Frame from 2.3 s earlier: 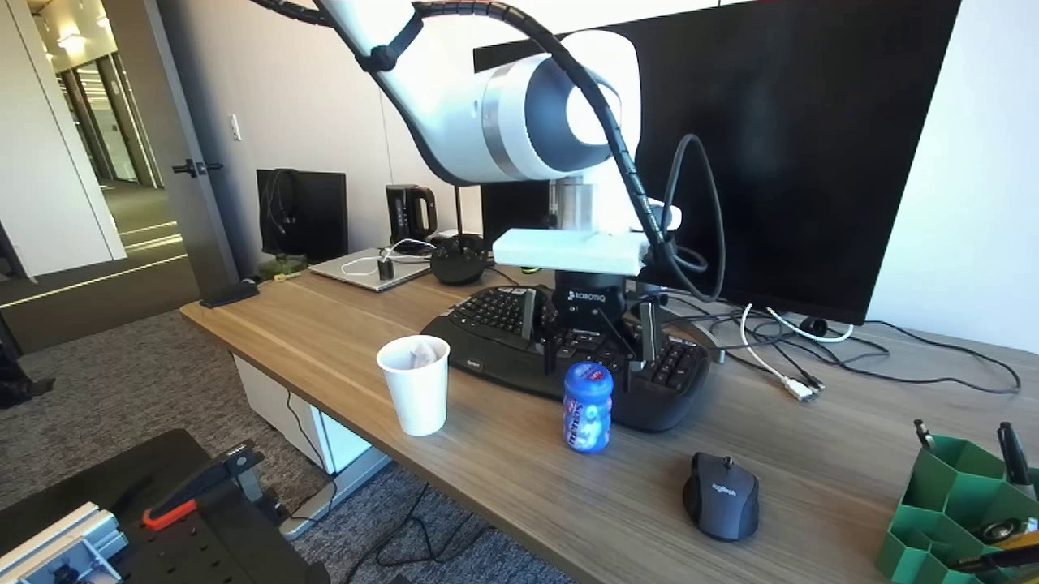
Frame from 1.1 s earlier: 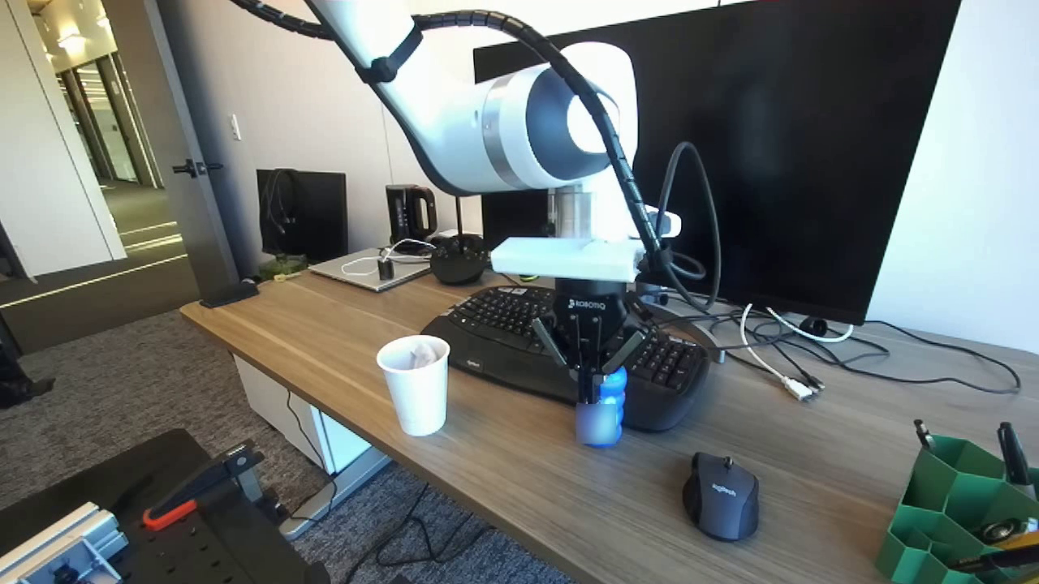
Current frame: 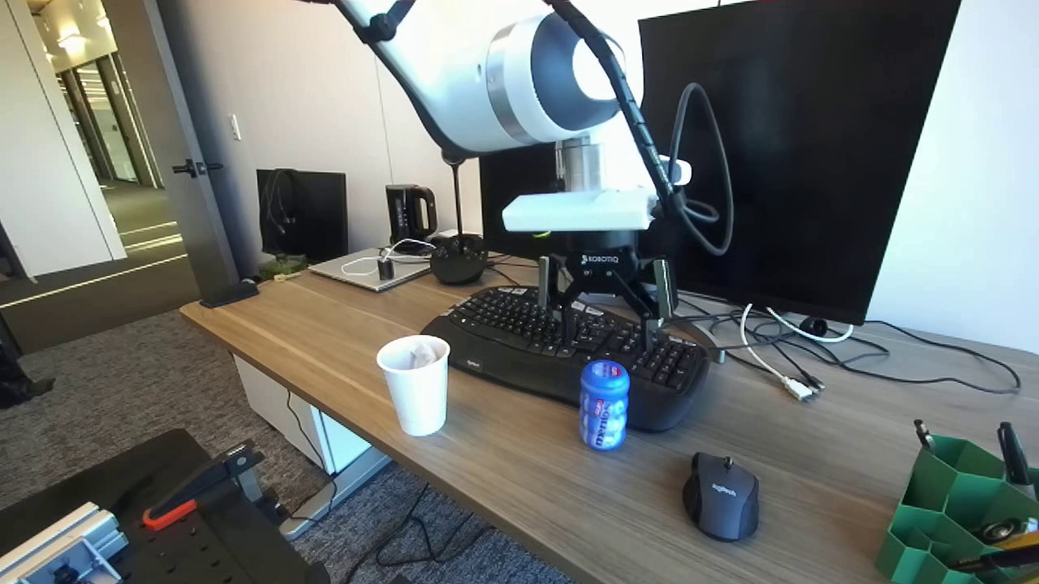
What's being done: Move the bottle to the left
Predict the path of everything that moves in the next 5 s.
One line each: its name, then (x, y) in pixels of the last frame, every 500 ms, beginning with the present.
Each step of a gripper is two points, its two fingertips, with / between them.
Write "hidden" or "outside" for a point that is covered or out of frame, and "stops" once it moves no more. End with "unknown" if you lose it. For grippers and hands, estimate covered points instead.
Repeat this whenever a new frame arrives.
gripper: (644, 349)/(573, 341) (636, 336)/(566, 326) (642, 337)/(571, 325) (644, 342)/(572, 328) (649, 344)/(576, 329) (650, 345)/(577, 329) (649, 346)/(576, 330) (649, 357)/(576, 341) (650, 370)/(578, 356) (647, 372)/(577, 359) (637, 381)/(568, 367)

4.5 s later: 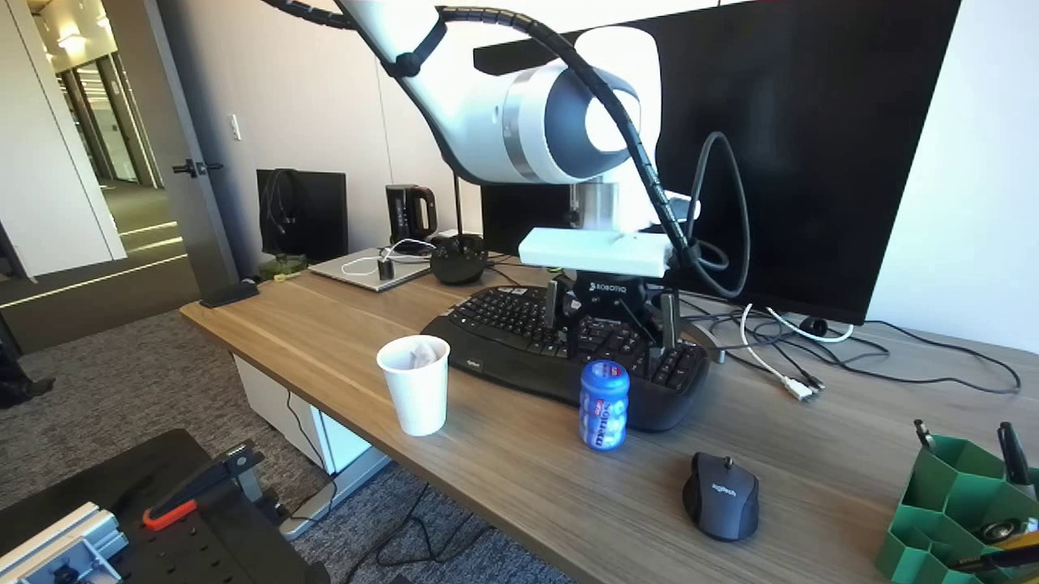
blue gum bottle: (604, 406) (604, 406) (602, 406) (601, 406) (598, 404) (581, 396) (563, 388) (534, 378) (506, 381) (498, 388) (502, 394)
gripper: (646, 373)/(576, 360) (637, 382)/(567, 368) (627, 389)/(577, 378) (624, 389)/(581, 380) (623, 390)/(580, 380) (614, 389)/(571, 379) (591, 375)/(549, 365) (554, 357)/(514, 350) (526, 360)/(487, 353) (510, 374)/(469, 367) (520, 378)/(478, 372)

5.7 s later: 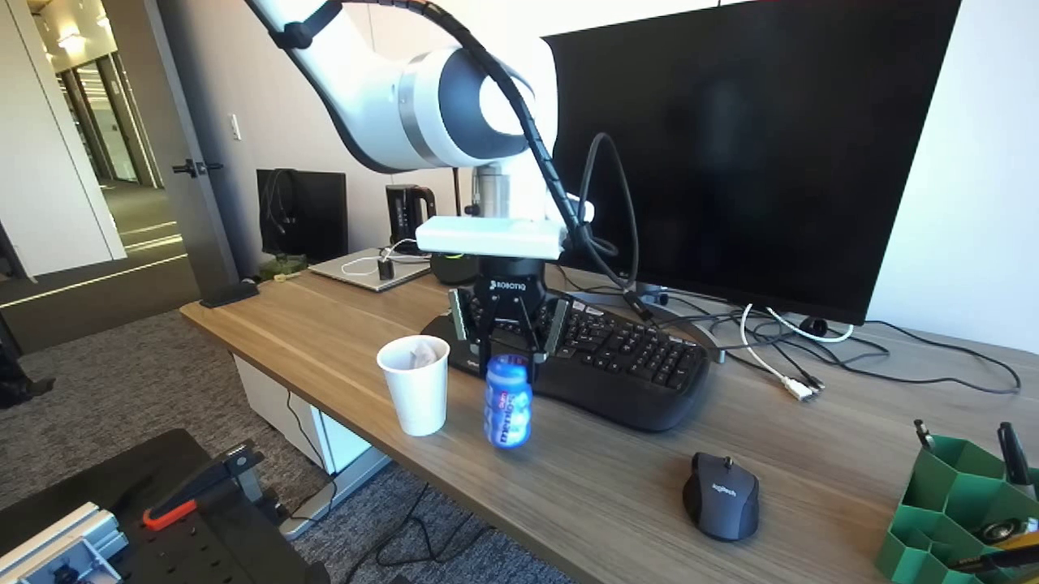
blue gum bottle: (508, 402) (493, 390) (476, 391) (463, 391) (455, 387) (450, 385) (446, 383) (442, 382) (433, 377) (433, 374) (446, 373)
white paper cup: (416, 384) (416, 384) (416, 384) (409, 384) (401, 382) (396, 381) (391, 380) (386, 380) (376, 378) stops
gripper: (531, 380)/(489, 374) (516, 369)/(474, 364) (499, 369)/(458, 364) (487, 371)/(446, 366) (478, 365)/(437, 361) (470, 362)/(429, 358) (468, 362)/(427, 358) (466, 360)/(425, 357) (454, 355)/(413, 353) (448, 353)/(407, 351) (460, 350)/(419, 348)

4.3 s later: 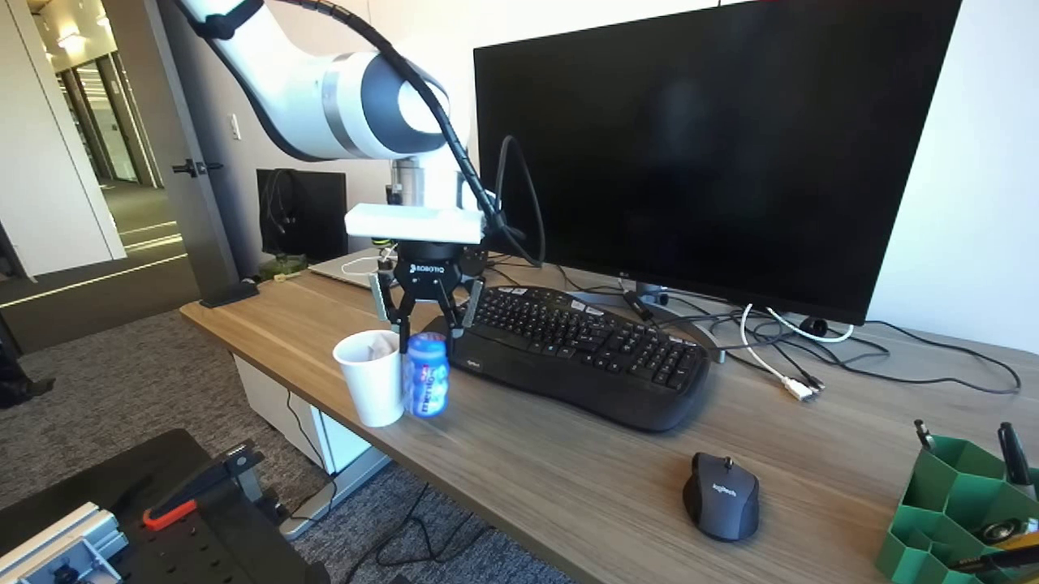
blue gum bottle: (427, 375) (440, 373) (453, 372) (464, 384) (466, 393) (466, 398) stops
gripper: (449, 354)/(409, 351) (450, 352)/(410, 349) (471, 350)/(432, 348) (484, 361)/(444, 360) (487, 370)/(446, 368) (486, 375)/(445, 373) (484, 382)/(443, 380) (496, 376)/(430, 372) (498, 369)/(431, 365) (482, 345)/(415, 337) (486, 331)/(420, 323)

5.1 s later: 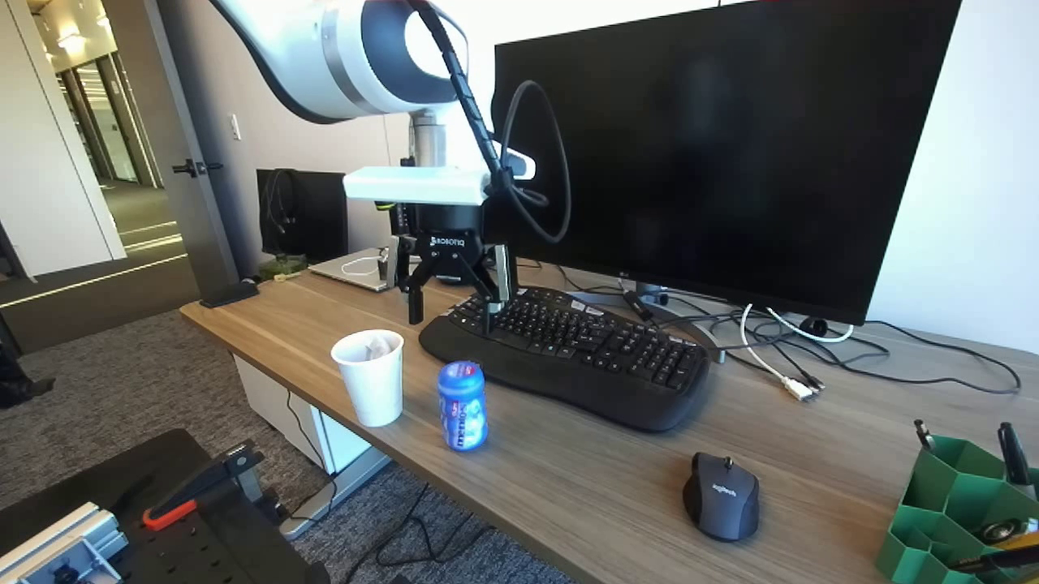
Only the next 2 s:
gripper: (486, 332)/(420, 324) (479, 345)/(414, 335) (467, 352)/(401, 339) (453, 362)/(383, 349) (453, 363)/(383, 350)

